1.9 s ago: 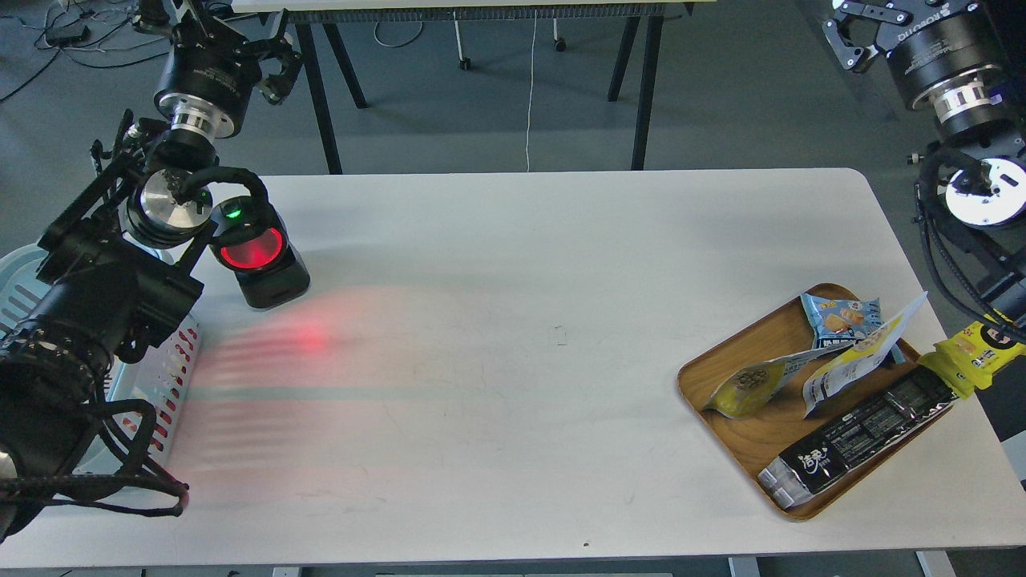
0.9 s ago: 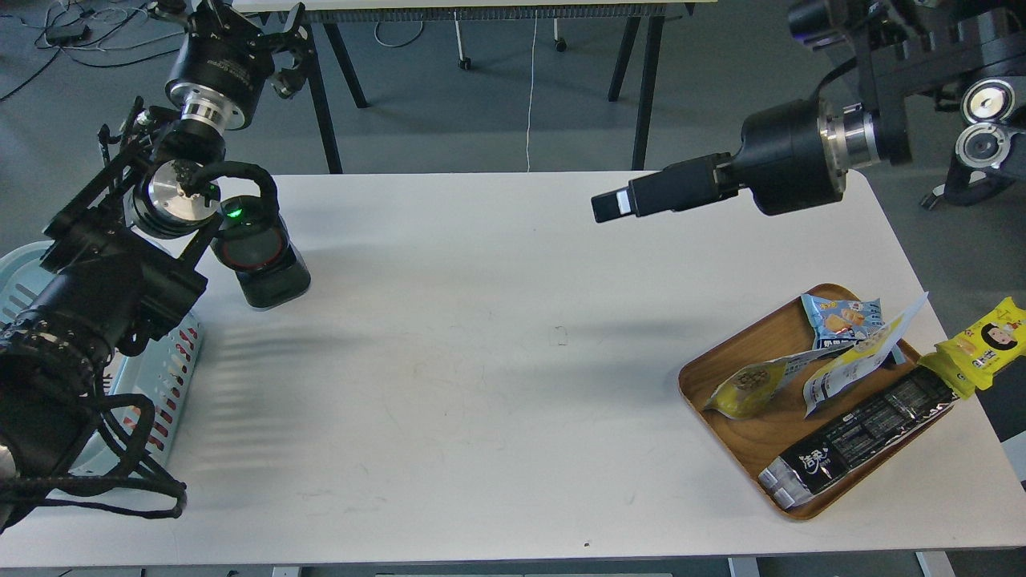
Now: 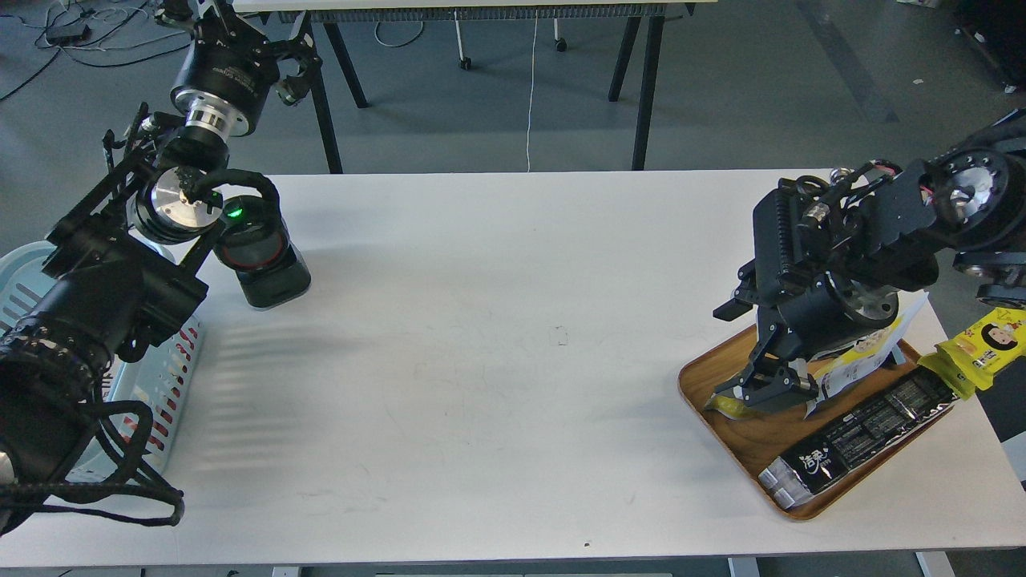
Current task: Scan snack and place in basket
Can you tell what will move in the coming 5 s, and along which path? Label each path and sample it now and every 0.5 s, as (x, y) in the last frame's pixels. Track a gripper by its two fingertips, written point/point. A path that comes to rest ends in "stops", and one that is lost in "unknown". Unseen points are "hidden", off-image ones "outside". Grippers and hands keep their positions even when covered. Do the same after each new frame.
yellow and white snack pouch: (766, 381) (766, 381) (759, 367) (693, 317) (609, 303) (541, 324) (510, 356) (499, 355) (504, 363) (510, 370) (513, 375)
robot's left gripper: outside/(315, 28) outside/(309, 29) outside/(308, 30) outside/(314, 31) outside/(317, 31) outside/(312, 30) outside/(314, 39) outside/(314, 40) outside/(310, 36) outside outside
robot's right gripper: (729, 390)/(729, 335) (786, 376)/(785, 347) (791, 351)/(791, 351) (725, 281)/(725, 281) (633, 284)/(633, 284) (570, 303)/(570, 303) (540, 325)/(540, 325) (533, 337)/(533, 333) (532, 345)/(534, 313) (535, 226)/(570, 182) outside/(668, 40)

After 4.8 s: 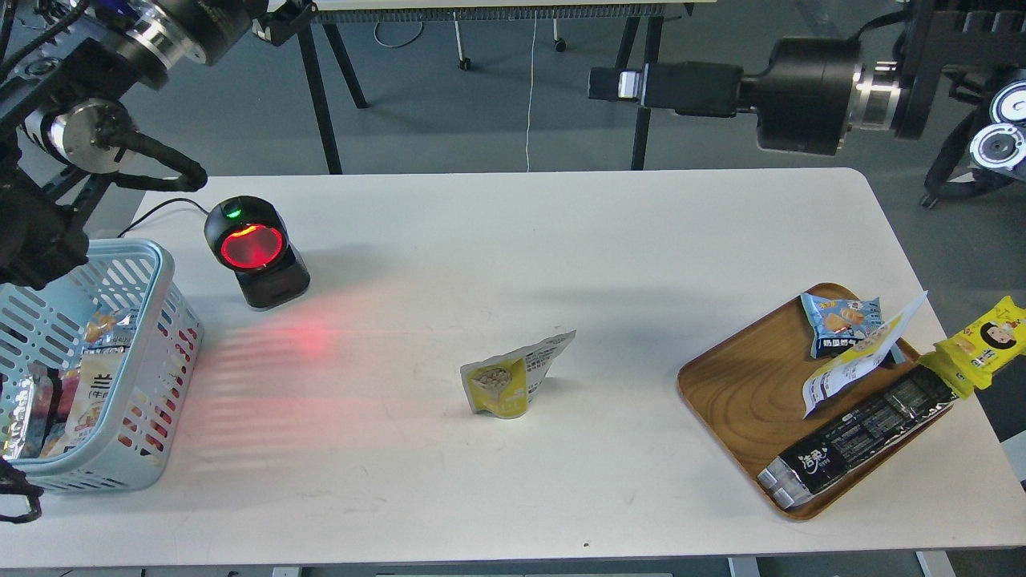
yellow and white snack pouch: (513, 375) (513, 375) (513, 375) (513, 375) (513, 375) (517, 374) (467, 356) (369, 324) (304, 298) (312, 289) (313, 284)
robot's left gripper: outside outside (567, 283)/(535, 225) (528, 367)/(513, 302) (529, 357)/(520, 322) (522, 351)/(521, 348) (487, 334)/(487, 334) (338, 300)/(338, 300) (289, 266)/(289, 266) (303, 262)/(303, 261) (312, 268)/(312, 267)
robot's right gripper: (596, 85)/(630, 96) outside outside/(851, 57) (877, 48)/(802, 103) (878, 32)/(801, 89) (889, 21)/(810, 78) (896, 8)/(814, 67) (896, 3)/(814, 63) outside/(815, 56) stops

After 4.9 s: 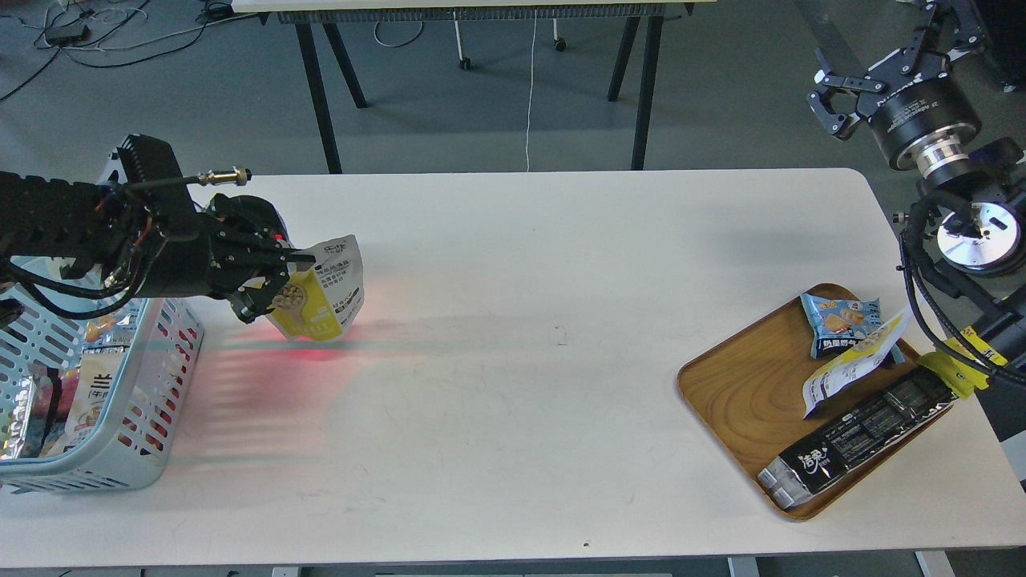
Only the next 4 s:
yellow and white snack pouch: (314, 290) (305, 258) (154, 241) (43, 249) (39, 293) (93, 325) (127, 309) stops
robot's left gripper: (307, 265)/(307, 264) (280, 222)/(280, 221) (71, 166)/(70, 165) (2, 233)/(1, 232) outside (8, 270)/outside (98, 5)/(58, 29) outside outside
robot's right gripper: outside/(819, 55) outside/(820, 50) outside/(821, 42) outside/(822, 32) outside/(821, 31) outside/(824, 29) outside outside outside/(869, 4)

